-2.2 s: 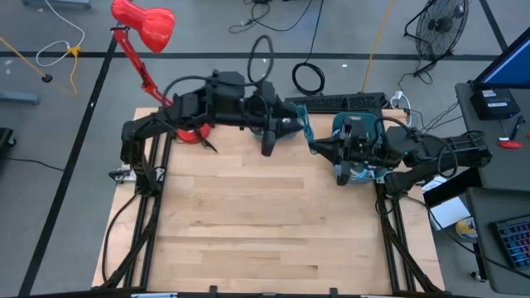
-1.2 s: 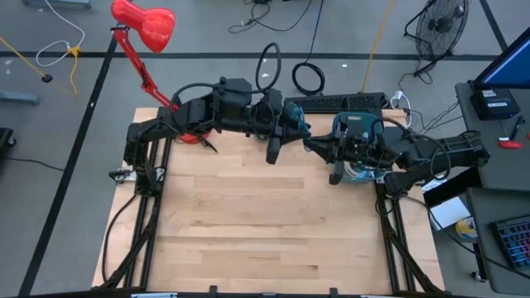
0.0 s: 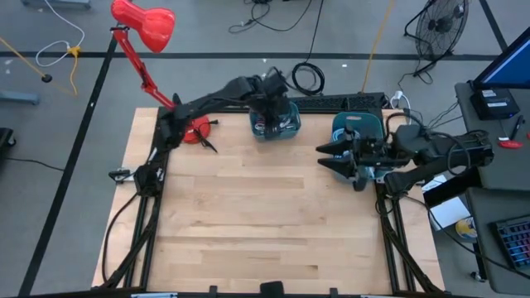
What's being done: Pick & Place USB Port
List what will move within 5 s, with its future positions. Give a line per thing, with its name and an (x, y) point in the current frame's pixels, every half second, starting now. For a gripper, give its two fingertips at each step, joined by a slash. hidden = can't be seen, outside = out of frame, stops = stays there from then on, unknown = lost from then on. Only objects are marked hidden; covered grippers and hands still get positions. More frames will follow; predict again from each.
robot's left gripper: (279, 123)/(279, 124) (278, 124)/(278, 125) (277, 125)/(277, 127) (274, 122)/(275, 128) (274, 117)/(276, 124) (275, 108)/(278, 116) (274, 135)/(276, 144) (283, 135)/(286, 143) stops
robot's right gripper: (319, 159)/(317, 149) (317, 161)/(316, 152) (318, 161)/(317, 153) (318, 161)/(317, 153) (318, 161)/(317, 153) (333, 167)/(330, 159) (333, 195)/(333, 195) (341, 192)/(341, 192) (343, 187)/(343, 187) (339, 184)/(339, 184) (337, 181)/(337, 181)

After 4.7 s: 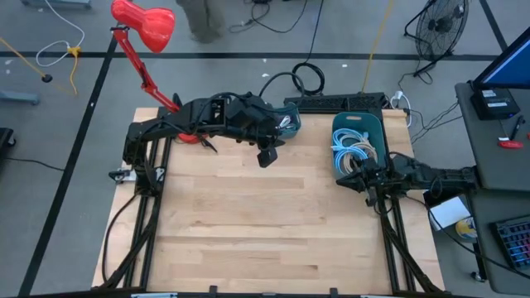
robot's left gripper: (282, 135)/(285, 143) (282, 136)/(285, 145) (282, 137)/(285, 146) (283, 139)/(284, 144) (282, 160)/(282, 160) (244, 154)/(244, 154) (216, 155)/(216, 155) (212, 162)/(212, 162) (212, 162)/(212, 163) (209, 152)/(210, 153) (213, 178)/(213, 179)
robot's right gripper: (338, 182)/(338, 182) (335, 181)/(335, 181) (331, 179)/(331, 179) (330, 174)/(330, 174) stops

